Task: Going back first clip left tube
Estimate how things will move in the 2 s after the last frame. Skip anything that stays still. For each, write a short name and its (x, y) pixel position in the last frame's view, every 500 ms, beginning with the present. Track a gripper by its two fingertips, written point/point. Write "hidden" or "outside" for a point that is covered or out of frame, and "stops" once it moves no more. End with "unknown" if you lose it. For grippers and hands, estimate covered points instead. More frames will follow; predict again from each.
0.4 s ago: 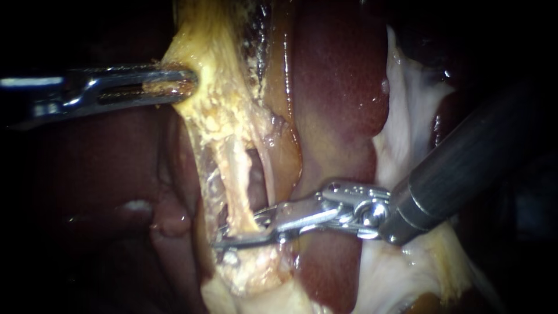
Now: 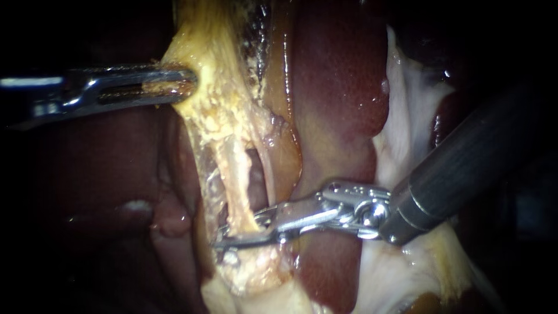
white surgical clip: (242, 237) (243, 229) (243, 229) (248, 228) (252, 227)
yellow gallbladder tissue with two tubes: (225, 118) (225, 118) (225, 118) (236, 118) (246, 118)
left gripper: (197, 78)/(194, 88) (196, 78)/(193, 88) (195, 79)/(192, 89) (213, 82)/(209, 91) (230, 85)/(227, 93)
right gripper: (218, 234)/(214, 245) (228, 212)/(232, 260) (279, 185)/(287, 239) (300, 170)/(309, 227) (321, 155)/(331, 214)

